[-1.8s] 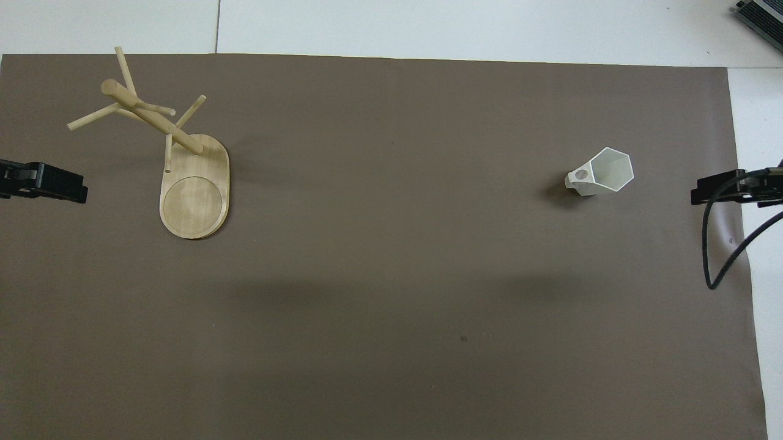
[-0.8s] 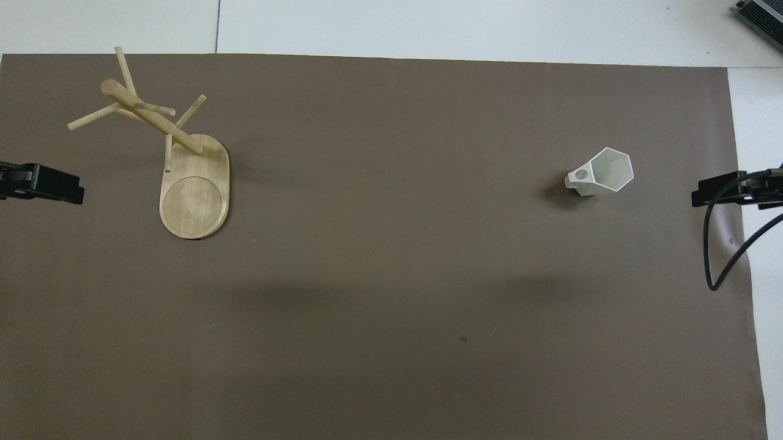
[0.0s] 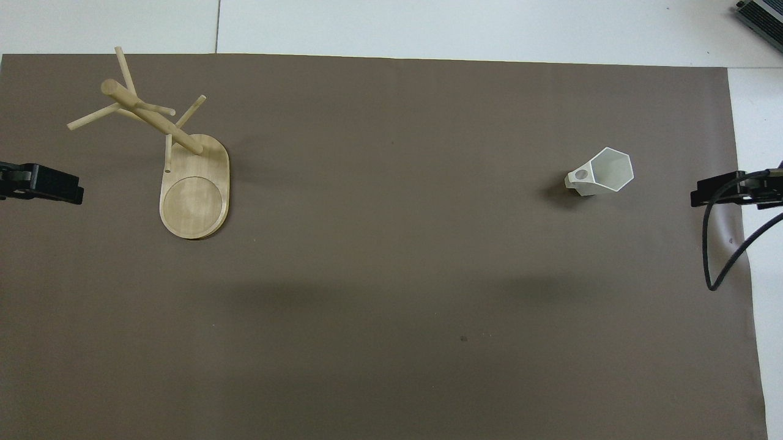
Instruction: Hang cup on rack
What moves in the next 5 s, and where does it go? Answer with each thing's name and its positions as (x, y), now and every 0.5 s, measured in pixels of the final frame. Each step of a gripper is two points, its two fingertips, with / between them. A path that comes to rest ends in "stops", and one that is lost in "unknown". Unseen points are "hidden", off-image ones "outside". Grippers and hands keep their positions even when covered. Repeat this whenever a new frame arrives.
white faceted cup: (601, 172) (601, 172) (601, 172) (601, 172) (601, 172) (601, 172) (601, 172) (601, 172) (602, 170) (603, 169) (575, 152)
robot's right gripper: (758, 202)/(696, 200) (759, 199)/(696, 197) (760, 181)/(697, 179) (717, 155)/(661, 153) (673, 149)/(624, 149) (655, 157)/(608, 158) (650, 163)/(606, 164) (637, 168)/(610, 169) (626, 169)/(619, 169) (622, 170)/(620, 170) (607, 150)/(605, 150)

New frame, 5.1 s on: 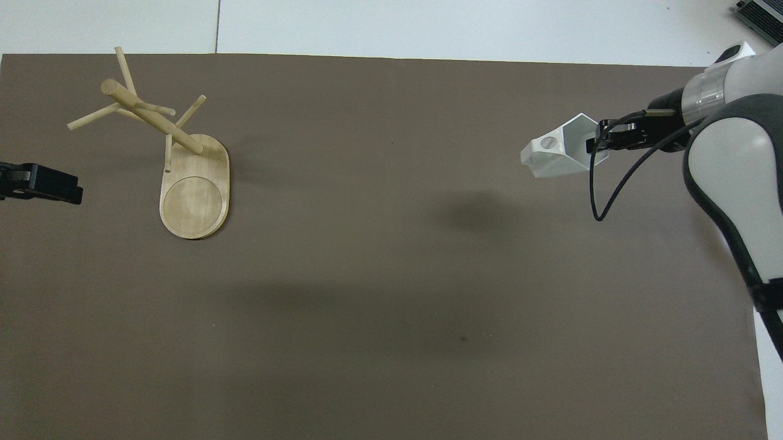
white faceted cup: (565, 147) (401, 142) (316, 139) (283, 161) (274, 168) (280, 164) stops
robot's left gripper: (72, 195)/(0, 191) (72, 195)/(0, 191) (84, 203)/(12, 197) (106, 219)/(35, 209) (130, 224)/(72, 198) (159, 231)/(120, 189) (198, 237)/(170, 184) (224, 222)/(203, 164) (252, 215)/(237, 155) (274, 203)/(261, 143) (279, 204)/(267, 143)
robot's right gripper: (584, 146)/(582, 146) (433, 148)/(431, 147) (352, 147)/(350, 146) (317, 166)/(314, 165) (312, 175)/(310, 174) (316, 172)/(313, 172) stops

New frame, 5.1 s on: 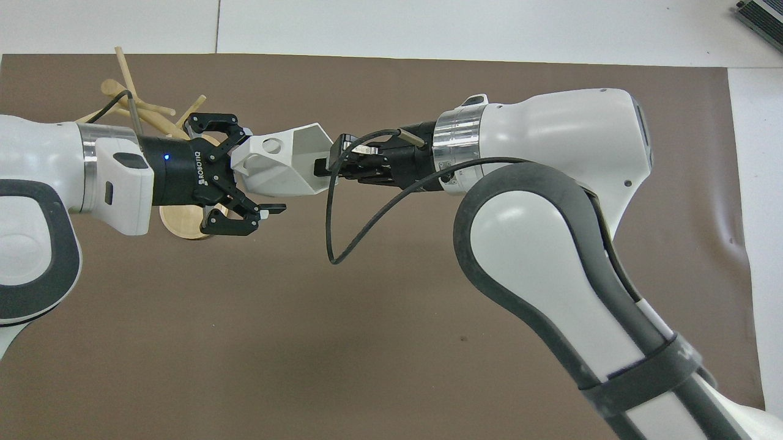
white faceted cup: (283, 161) (283, 161) (285, 160) (282, 157) (277, 153) (271, 150) (236, 147) (228, 145) (219, 138) (217, 132) (218, 126)
robot's left gripper: (279, 204)/(266, 143) (276, 200)/(263, 139) (280, 196)/(270, 147) (279, 195)/(268, 148) (275, 191)/(262, 146) (252, 190)/(235, 149) (233, 185)/(209, 151) (219, 183)/(188, 151) (221, 174)/(186, 148) (227, 159)/(190, 136) (230, 157)/(192, 141)
robot's right gripper: (319, 170)/(317, 169) (319, 170)/(317, 169) (320, 168)/(318, 167) (324, 170)/(313, 165) (353, 172)/(309, 151) (445, 133)/(395, 127) (548, 109)/(496, 103) (700, 116)/(641, 117) (739, 155)/(674, 153) (739, 192)/(672, 186) (716, 199)/(648, 197)

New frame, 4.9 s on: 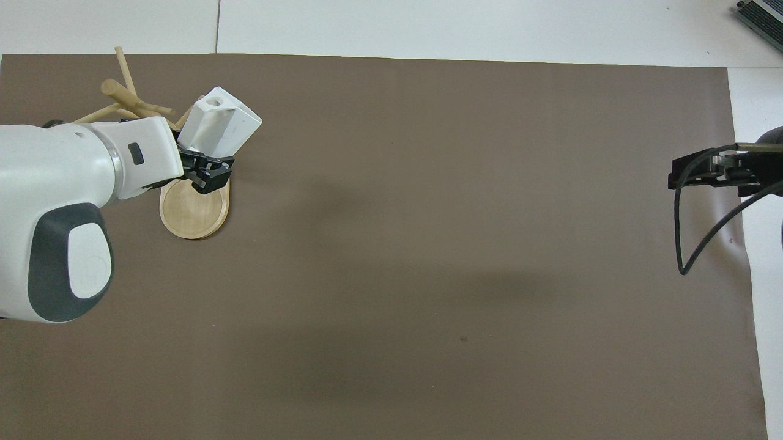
white faceted cup: (219, 126) (215, 125) (210, 126) (201, 123) (191, 119) (176, 116) stops
robot's left gripper: (230, 157)/(192, 140) (231, 154)/(192, 145) (229, 153)/(191, 147) (222, 147)/(185, 146) (214, 142)/(180, 146) (202, 131)/(169, 140) (200, 133)/(171, 147) (202, 133)/(174, 149) (206, 130)/(169, 151) (196, 136)/(151, 150) (164, 158)/(108, 165)
robot's right gripper: (722, 199)/(653, 196) (701, 199)/(633, 198) (705, 195)/(637, 193) (748, 183)/(681, 180) (764, 183)/(697, 179) (768, 190)/(702, 185) stops

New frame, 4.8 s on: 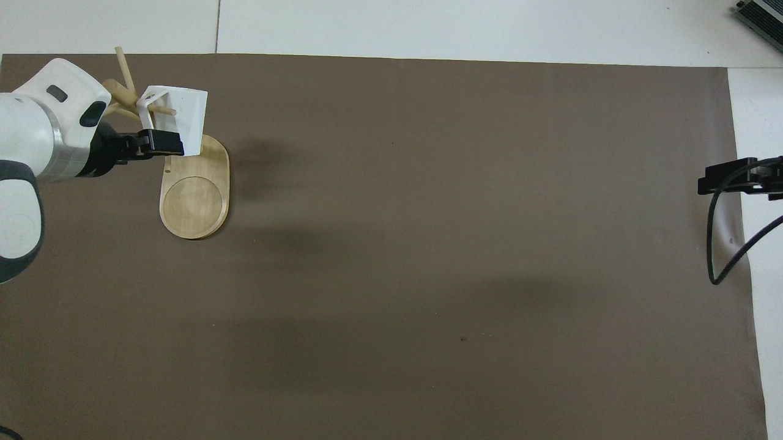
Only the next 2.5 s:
robot's left gripper: (175, 149)/(122, 157) (142, 170)/(80, 171) (105, 176)/(35, 174) (87, 176)/(15, 170) (90, 194)/(19, 188) (87, 192)/(16, 187)

